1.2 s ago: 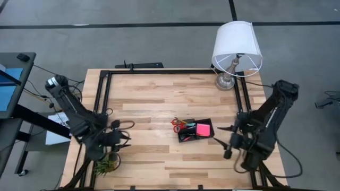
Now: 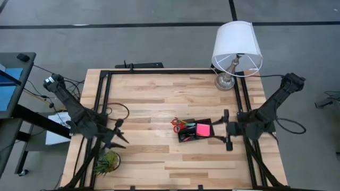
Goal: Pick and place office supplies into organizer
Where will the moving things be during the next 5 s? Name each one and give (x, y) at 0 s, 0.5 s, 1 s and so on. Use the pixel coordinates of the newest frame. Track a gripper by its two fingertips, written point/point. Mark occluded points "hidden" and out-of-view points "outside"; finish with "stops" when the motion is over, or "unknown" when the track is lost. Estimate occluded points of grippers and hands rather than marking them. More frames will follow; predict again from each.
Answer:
robot's left gripper: (129, 144)/(127, 148) (128, 141)/(126, 146) (132, 136)/(129, 140) stops
robot's right gripper: (209, 136)/(208, 126) (211, 139)/(207, 129) (214, 132)/(212, 122) (214, 134)/(211, 124) stops

